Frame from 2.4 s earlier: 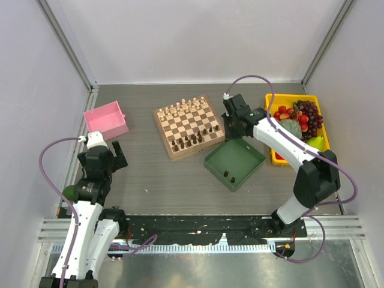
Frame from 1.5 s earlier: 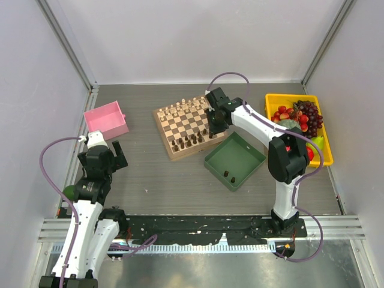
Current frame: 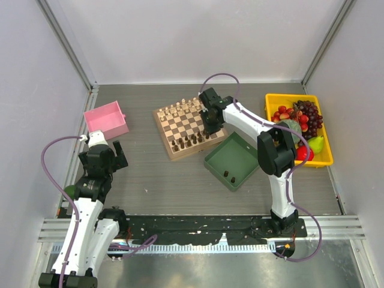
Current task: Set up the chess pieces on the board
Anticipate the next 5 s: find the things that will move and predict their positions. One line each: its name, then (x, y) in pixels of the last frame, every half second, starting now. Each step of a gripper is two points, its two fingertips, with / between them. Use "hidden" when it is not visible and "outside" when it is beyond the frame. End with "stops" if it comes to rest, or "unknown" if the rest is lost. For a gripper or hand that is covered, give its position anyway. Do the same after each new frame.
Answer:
dark chess piece: (226, 173) (226, 173) (226, 173) (226, 173) (226, 173) (226, 173) (226, 173) (226, 173) (226, 167) (225, 156) (219, 142)
robot's right gripper: (207, 134)/(209, 134) (205, 135)/(211, 133) (222, 145)/(229, 143) (228, 166)/(236, 165) (225, 171)/(233, 169) (223, 172)/(230, 170) (223, 173)/(229, 171) (224, 173)/(228, 172) (227, 169)/(230, 169) (225, 155)/(228, 154) (217, 133)/(221, 133)

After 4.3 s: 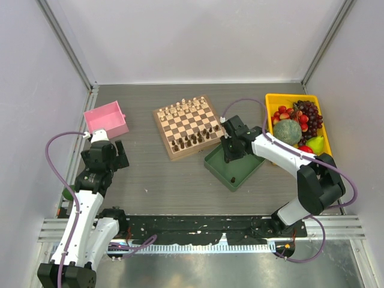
dark chess piece: (227, 160) (221, 146) (216, 134) stops
robot's right gripper: (226, 160)/(229, 159) (219, 137)/(223, 137) (215, 133)/(218, 133) (213, 133)/(216, 133) (212, 134)/(216, 133) (212, 134)/(216, 134) (211, 133)/(217, 132) (226, 140)/(233, 139) (230, 167)/(237, 167) (228, 176)/(235, 174) (230, 180)/(237, 178)

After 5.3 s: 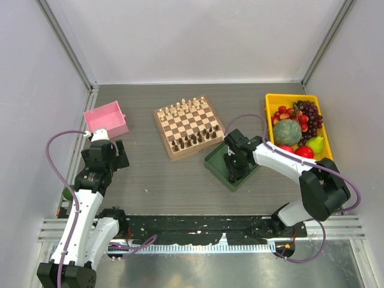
dark chess piece: (233, 179) (233, 179) (233, 179) (232, 164) (226, 142) (222, 129) (220, 132) stops
robot's right gripper: (231, 181)/(236, 179) (231, 180)/(236, 179) (232, 178)/(235, 178) (231, 164)/(234, 163) (226, 138)/(229, 138) (221, 128)/(224, 127) (219, 132)/(222, 131) (219, 131)/(222, 131) (218, 131)/(223, 130) (238, 125)/(246, 126) (243, 140)/(252, 142)

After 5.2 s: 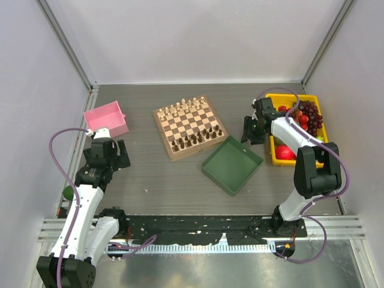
green square tray: (232, 166) (220, 183) (214, 191) stops
robot's left gripper: (101, 164)/(124, 158) (103, 164)/(125, 159) (118, 157)/(137, 150) (142, 147)/(156, 138) (156, 147)/(167, 139) (163, 147)/(169, 143) (166, 146)/(168, 145) (166, 151)/(168, 150) (162, 156)/(169, 152) (165, 153)/(171, 149) (168, 152)/(171, 149)
robot's right gripper: (242, 142)/(251, 143) (232, 163)/(241, 165) (232, 144)/(242, 146) (228, 124)/(235, 127) (226, 129)/(231, 132) (225, 131)/(229, 133) (226, 135)/(230, 137) (229, 149)/(233, 151) (232, 135)/(237, 138) (226, 130)/(231, 133) (226, 133)/(228, 135)

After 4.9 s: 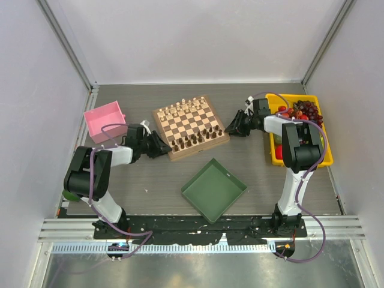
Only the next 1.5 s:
dark chess piece: (208, 136) (210, 141) (211, 144) (211, 145)
dark chess piece: (214, 135) (217, 141) (218, 145) (218, 145)
dark chess piece: (220, 133) (223, 140) (225, 143) (225, 143)
wooden chessboard: (191, 127) (195, 131) (197, 133) (197, 133)
robot's left gripper: (168, 152)/(171, 149) (169, 152)/(172, 150) (167, 158)/(172, 155) (150, 158)/(163, 153)
robot's right gripper: (225, 132)/(229, 134) (229, 140)/(231, 141) (230, 146)/(235, 148) (234, 138)/(243, 142)

